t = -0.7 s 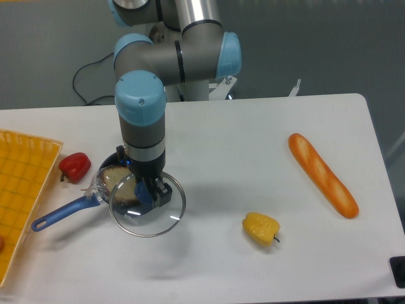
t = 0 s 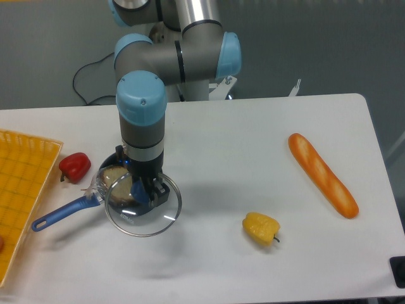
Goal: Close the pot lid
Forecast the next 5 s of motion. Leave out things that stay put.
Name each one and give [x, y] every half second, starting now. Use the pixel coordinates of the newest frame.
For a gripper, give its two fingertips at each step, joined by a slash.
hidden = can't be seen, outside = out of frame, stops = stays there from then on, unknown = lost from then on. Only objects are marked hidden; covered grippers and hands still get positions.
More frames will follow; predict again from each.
glass lid with blue knob: [143, 204] [138, 200] [128, 193] [118, 187] [110, 182] [105, 179] [102, 177] [104, 178] [107, 178] [111, 177] [112, 175]
gripper: [152, 203]/[140, 187] [149, 200]/[137, 184] [139, 190]/[126, 175] [123, 188]/[110, 174] [121, 182]/[108, 167] [116, 179]/[103, 164] [113, 177]/[100, 162] [115, 178]/[103, 163] [119, 180]/[105, 165] [122, 177]/[108, 163] [124, 175]/[111, 160]

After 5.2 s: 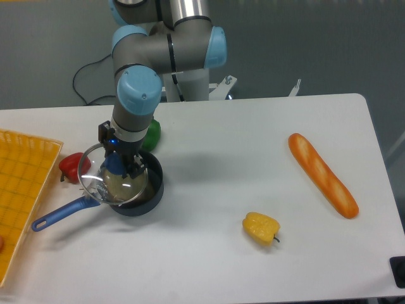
glass lid with blue knob: [113, 174] [115, 172] [115, 172] [115, 172] [115, 172] [116, 173] [116, 173] [118, 176] stops
gripper: [124, 174]/[111, 159] [125, 172]/[114, 157] [125, 172]/[113, 157] [125, 173]/[113, 157] [126, 173]/[114, 157] [128, 175]/[114, 157] [128, 176]/[114, 157] [129, 177]/[114, 157] [131, 180]/[112, 156] [134, 181]/[113, 154] [165, 174]/[147, 146]

